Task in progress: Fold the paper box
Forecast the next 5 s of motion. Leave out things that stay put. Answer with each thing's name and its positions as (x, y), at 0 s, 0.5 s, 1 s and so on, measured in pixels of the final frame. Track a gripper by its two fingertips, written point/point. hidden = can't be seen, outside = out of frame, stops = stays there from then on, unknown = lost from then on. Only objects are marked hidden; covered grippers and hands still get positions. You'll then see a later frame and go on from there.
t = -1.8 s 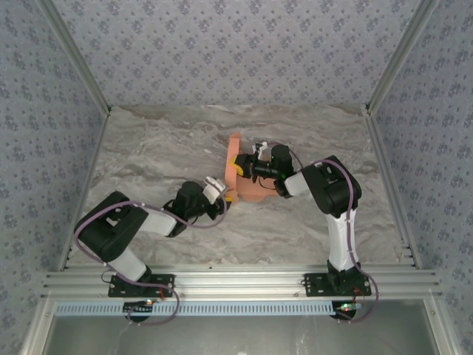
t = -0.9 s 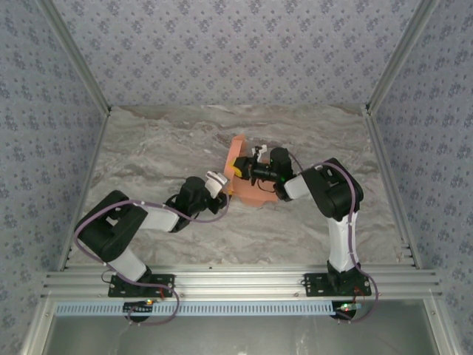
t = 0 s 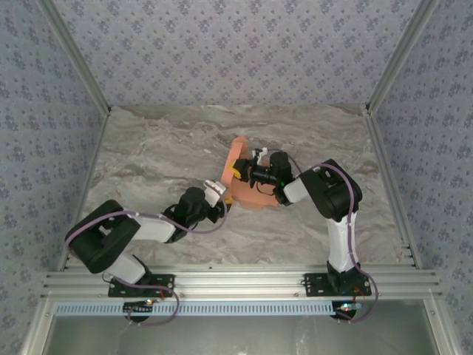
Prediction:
robot's left gripper: (220, 194)/(229, 201) (206, 182)/(216, 189) (212, 189)/(220, 194) (221, 189)/(226, 192) (226, 187)/(231, 190) (222, 184)/(233, 189) (221, 177)/(234, 183) (226, 176)/(235, 181) (228, 177)/(236, 181) (226, 175)/(234, 178) (229, 172)/(235, 171)
robot's right gripper: (228, 166)/(229, 167) (230, 157)/(230, 158) (231, 158)/(231, 159) (232, 159)/(232, 160) (232, 161)/(232, 162) (235, 161)/(235, 161) (231, 165)/(231, 166) (231, 167)/(231, 168) (238, 165)/(239, 172) (258, 168)/(262, 172) (251, 186)/(259, 178)

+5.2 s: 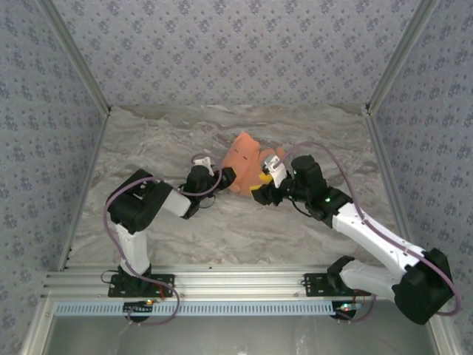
orange paper box: (251, 165) (252, 165) (253, 164) (253, 164) (259, 167) (264, 169) (268, 171) (270, 168) (271, 163) (268, 166) (256, 173)
robot's left gripper: (229, 174)/(234, 171) (231, 175)/(235, 170) (231, 176)/(236, 171) (233, 173)/(240, 171) (237, 166)/(245, 169) (237, 165)/(245, 169) (240, 167)/(248, 169) (242, 168)/(250, 169) (241, 167)/(253, 168) (217, 172)/(238, 173) (176, 174)/(200, 170)
robot's right gripper: (251, 188)/(260, 178) (275, 166)/(288, 175) (266, 160)/(278, 168) (279, 155)/(292, 161) (261, 179)/(270, 168) (241, 194)/(247, 182) (241, 187)/(248, 178) (240, 184)/(245, 178) (245, 178)/(246, 177) (243, 182)/(243, 181) (239, 196)/(239, 194)

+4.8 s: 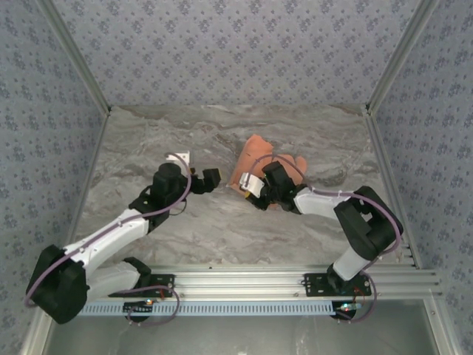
orange paper box: (264, 171) (245, 176) (247, 182) (243, 182) (244, 184) (244, 184) (240, 182) stops
robot's left gripper: (195, 171)/(217, 170) (152, 191)/(174, 180) (154, 201)/(175, 189) (154, 204)/(175, 192) (154, 205)/(174, 192) (153, 208)/(173, 194) (152, 207)/(171, 194) (151, 210)/(170, 196) (148, 212)/(165, 195) (162, 191)/(181, 175) (152, 199)/(172, 184)
robot's right gripper: (246, 195)/(247, 193) (235, 206)/(235, 202) (244, 215)/(243, 209) (241, 216)/(241, 214) (243, 220)/(242, 216) (237, 220)/(235, 212) (231, 218)/(231, 216) (232, 221)/(232, 218) (235, 218)/(234, 212) (221, 202)/(221, 190) (218, 199)/(234, 200)

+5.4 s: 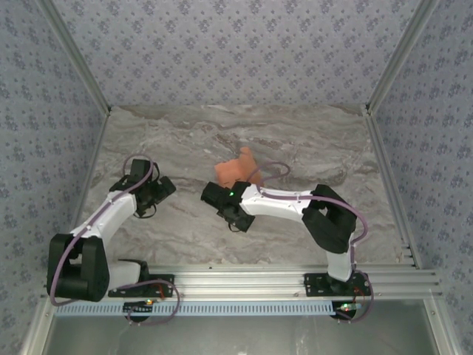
orange paper box: (240, 180) (252, 175) (256, 176) (257, 177) (246, 182) (233, 188) (234, 189) (233, 190) (235, 190) (234, 189) (231, 188)
robot's left gripper: (148, 206)/(168, 189) (148, 211)/(168, 195) (149, 212)/(169, 196) (150, 213)/(171, 197) (150, 213)/(170, 197) (152, 210)/(172, 194) (151, 216)/(170, 199) stops
robot's right gripper: (230, 214)/(244, 223) (238, 209)/(250, 222) (251, 205)/(261, 219) (262, 214)/(268, 223) (265, 209)/(268, 211) (258, 202)/(270, 198) (259, 198)/(268, 193) (253, 190)/(261, 186) (257, 186)/(264, 181) (250, 184)/(256, 179) (249, 183)/(253, 180)

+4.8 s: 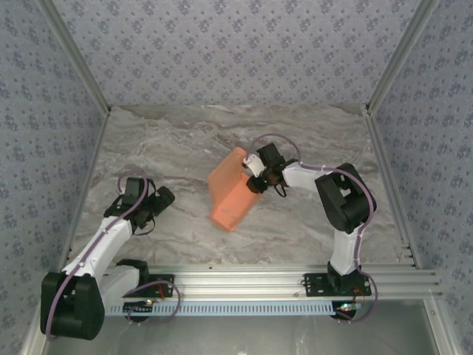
orange paper box: (234, 189) (226, 185) (234, 179) (240, 177) (241, 177) (241, 177) (241, 177) (241, 178) (239, 179) (236, 181) (233, 183)
robot's left gripper: (149, 215)/(168, 197) (149, 215)/(168, 198) (152, 215)/(172, 198) (166, 211)/(185, 197) (193, 212)/(209, 202) (193, 181)/(212, 178) (212, 156)/(232, 167) (229, 157)/(241, 169) (231, 161)/(231, 161) (216, 172)/(216, 172) (212, 187)/(213, 187)
robot's right gripper: (250, 185)/(254, 181) (246, 180)/(248, 179) (251, 179)/(253, 177) (258, 175)/(266, 172) (242, 191)/(248, 185) (274, 176)/(284, 176) (287, 172)/(296, 173) (282, 179)/(291, 181) (286, 175)/(294, 182) (274, 167)/(284, 174) (270, 179)/(282, 186)

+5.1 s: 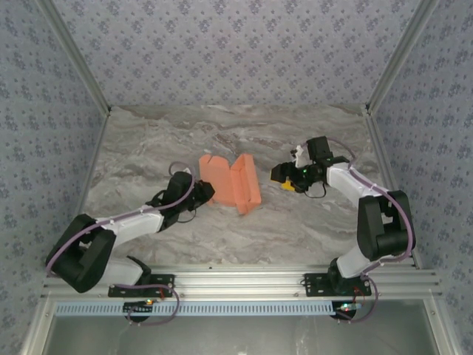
orange paper box: (232, 183) (227, 189) (226, 190) (226, 190) (226, 190) (226, 190) (226, 192) (232, 200) (235, 194) (232, 194) (230, 193)
robot's left gripper: (211, 189)/(213, 189) (189, 200)/(205, 190) (192, 177)/(214, 185) (214, 157)/(224, 173) (226, 157)/(231, 170) (233, 150)/(237, 162) (236, 161)/(237, 166) (239, 174)/(239, 175) (221, 173)/(221, 173) (208, 179)/(209, 179) (206, 180)/(207, 180)
robot's right gripper: (270, 179)/(281, 186) (264, 170)/(275, 173) (271, 163)/(284, 160) (294, 153)/(307, 152) (296, 156)/(306, 157) (297, 156)/(306, 158) (299, 157)/(306, 159) (281, 164)/(289, 167) (269, 165)/(278, 168) (271, 166)/(277, 166) (251, 165)/(260, 171)

